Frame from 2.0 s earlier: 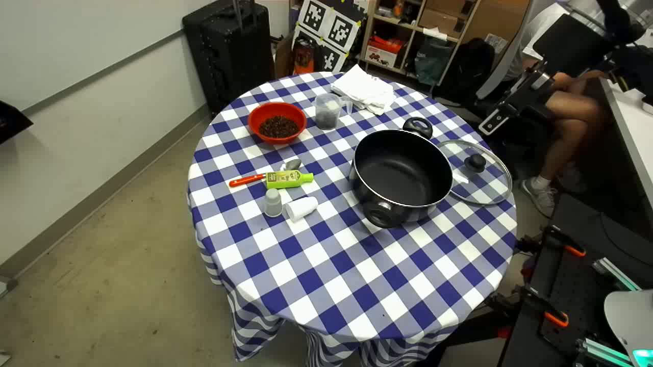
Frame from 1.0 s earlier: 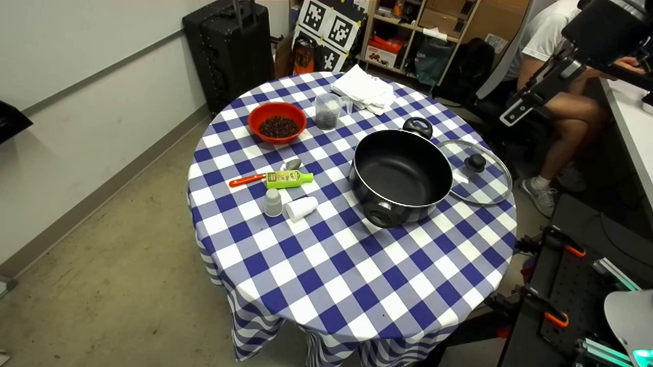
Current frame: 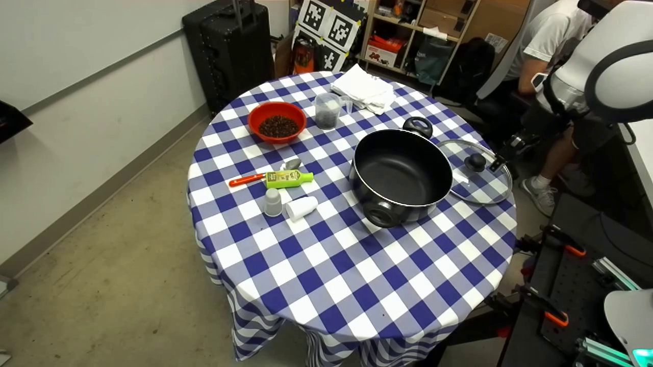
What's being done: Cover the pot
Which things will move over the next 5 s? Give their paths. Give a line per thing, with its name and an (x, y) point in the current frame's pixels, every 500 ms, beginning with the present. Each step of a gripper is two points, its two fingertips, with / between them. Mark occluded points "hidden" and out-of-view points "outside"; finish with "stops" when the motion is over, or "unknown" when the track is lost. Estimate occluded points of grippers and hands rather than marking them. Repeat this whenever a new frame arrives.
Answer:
glass lid with black knob: (473, 171) (473, 171) (473, 171) (473, 171) (473, 172) (472, 173) (476, 168) (488, 152) (493, 99) (447, 89) (409, 111)
gripper: (508, 161)/(491, 171) (496, 159)/(478, 168) (491, 149)/(473, 157) (481, 154)/(463, 162) (482, 158)/(464, 166) (477, 162)/(467, 166) (477, 162)/(467, 166) (499, 142)/(489, 146) (510, 84)/(499, 90) (456, 64)/(449, 71) (417, 95)/(413, 104)

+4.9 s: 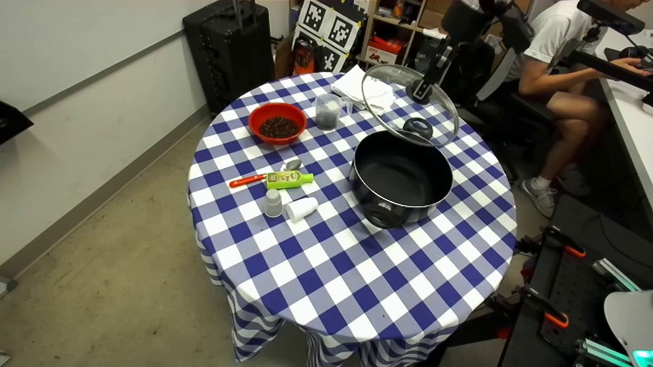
glass lid with black knob: (410, 105) (406, 128) (401, 138) (404, 155) (407, 161) (405, 163) stops
gripper: (422, 86)/(418, 95) (414, 109)/(412, 119) (409, 118)/(407, 129) (411, 136)/(408, 148) (413, 140)/(411, 153) (412, 143)/(409, 156) stops

